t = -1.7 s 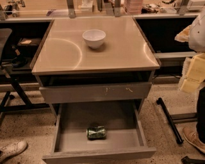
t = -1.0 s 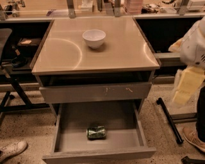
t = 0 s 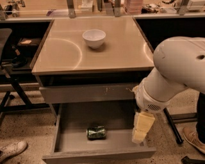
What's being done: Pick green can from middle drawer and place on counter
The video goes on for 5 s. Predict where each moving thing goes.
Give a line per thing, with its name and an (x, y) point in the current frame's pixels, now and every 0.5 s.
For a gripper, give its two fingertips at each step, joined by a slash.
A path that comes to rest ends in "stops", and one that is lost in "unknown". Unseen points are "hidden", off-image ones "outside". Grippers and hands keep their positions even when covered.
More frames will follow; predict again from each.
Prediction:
robot gripper: (136, 143)/(133, 90) (123, 142)/(120, 95) (110, 142)/(108, 99) (103, 142)/(102, 102) (103, 143)/(102, 107) (103, 143)/(102, 111) (102, 143)/(102, 114) (99, 144)/(99, 116) (96, 143)/(97, 118) (95, 142)/(96, 119) (95, 139)/(96, 121)

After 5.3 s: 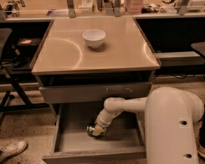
green can: (97, 130) (97, 131) (98, 130) (99, 124) (99, 115) (97, 111) (94, 102) (89, 89) (85, 76) (80, 65) (73, 59)
robot gripper: (95, 135)/(95, 124) (95, 136)/(96, 124) (96, 136)/(97, 123) (96, 130)/(98, 117) (95, 121)/(97, 106) (94, 118)/(95, 103) (91, 110)/(93, 94) (86, 97)/(88, 80) (83, 84)/(85, 67) (78, 73)/(80, 57) (71, 67)/(74, 52)

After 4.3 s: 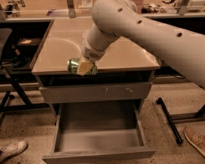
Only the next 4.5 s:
green can: (82, 67) (75, 61) (69, 55) (63, 52) (59, 53) stops
robot gripper: (80, 75)/(83, 59) (73, 69)/(76, 53) (67, 63)/(69, 48) (61, 59)/(63, 45) (57, 60)/(60, 46) (56, 61)/(59, 45) (56, 63)/(59, 42) (56, 65)/(59, 39) (56, 63)/(59, 35) (55, 58)/(58, 30)

